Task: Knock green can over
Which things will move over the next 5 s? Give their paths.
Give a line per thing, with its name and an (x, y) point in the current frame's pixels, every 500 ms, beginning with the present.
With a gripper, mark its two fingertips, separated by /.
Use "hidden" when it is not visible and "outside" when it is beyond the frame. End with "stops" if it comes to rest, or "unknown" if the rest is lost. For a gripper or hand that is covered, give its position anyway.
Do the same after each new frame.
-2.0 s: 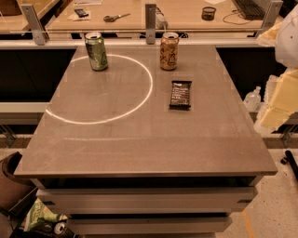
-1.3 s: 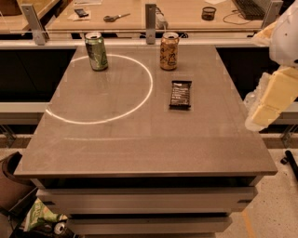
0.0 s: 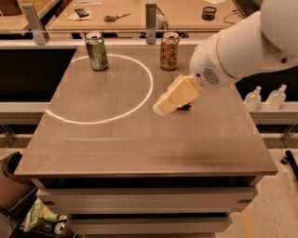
robot gripper: (156, 111)/(161, 98) (140, 89)/(145, 78) (127, 79)/(132, 69) (115, 76)/(120, 66) (101, 76)/(107, 64) (96, 75)/(103, 63) (92, 74)/(100, 61) (88, 71)/(96, 59) (84, 68)/(92, 56) (80, 66)/(90, 53) (78, 64)/(88, 51)

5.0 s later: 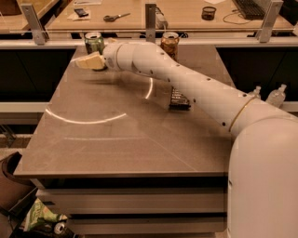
green can: (96, 52) (92, 53) (91, 53) (91, 53) (93, 52) (98, 49) (101, 48) (106, 52) (110, 58) (110, 68) (107, 72)
robot gripper: (78, 64)/(88, 51) (82, 57)/(86, 51) (82, 57)/(86, 51) (83, 56)/(86, 50) (85, 55)/(88, 49) (89, 54)/(93, 48) (93, 53)/(96, 47) (97, 58)/(102, 51) (100, 64)/(106, 57) (101, 73)/(108, 65) (99, 77)/(106, 69)

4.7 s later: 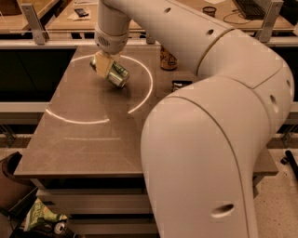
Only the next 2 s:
green can: (109, 71) (106, 72) (103, 74) (100, 75) (100, 76)
robot gripper: (101, 76)/(109, 67) (98, 78)/(105, 69) (95, 81)/(102, 71) (93, 83)/(100, 72) (93, 86)/(100, 72)

